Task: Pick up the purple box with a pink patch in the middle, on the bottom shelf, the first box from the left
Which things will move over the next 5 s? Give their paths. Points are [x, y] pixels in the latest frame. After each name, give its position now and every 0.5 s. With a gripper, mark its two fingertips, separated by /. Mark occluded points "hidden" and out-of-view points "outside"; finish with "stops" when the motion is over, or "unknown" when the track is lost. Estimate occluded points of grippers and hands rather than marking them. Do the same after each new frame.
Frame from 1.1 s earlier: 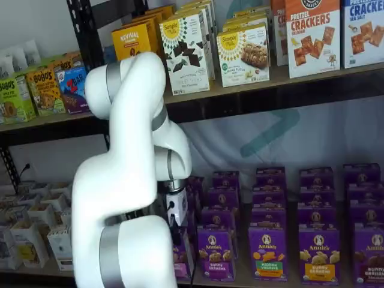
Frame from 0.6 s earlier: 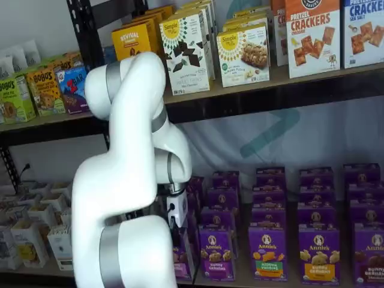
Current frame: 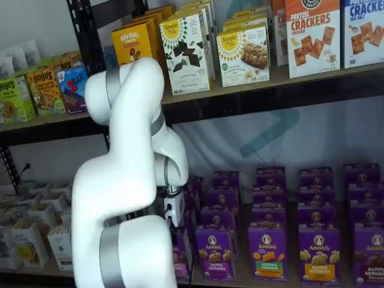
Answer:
gripper: [174, 242]/[181, 224] [173, 240]/[180, 222] [174, 242]/[180, 224] [174, 244]/[181, 227] [175, 247]/[181, 230] [176, 249]/[182, 232] [175, 249]/[181, 232] [175, 248]/[180, 233] [176, 248]/[180, 236] [175, 249]/[180, 236] [176, 248]/[179, 239]

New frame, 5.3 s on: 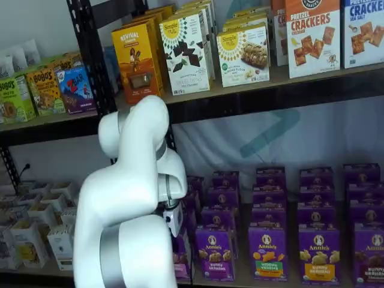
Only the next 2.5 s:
gripper: [176, 248]/[179, 239] [176, 248]/[178, 241] [175, 249]/[178, 242] [176, 250]/[179, 243] [179, 247]/[181, 240] [182, 243]/[185, 235]

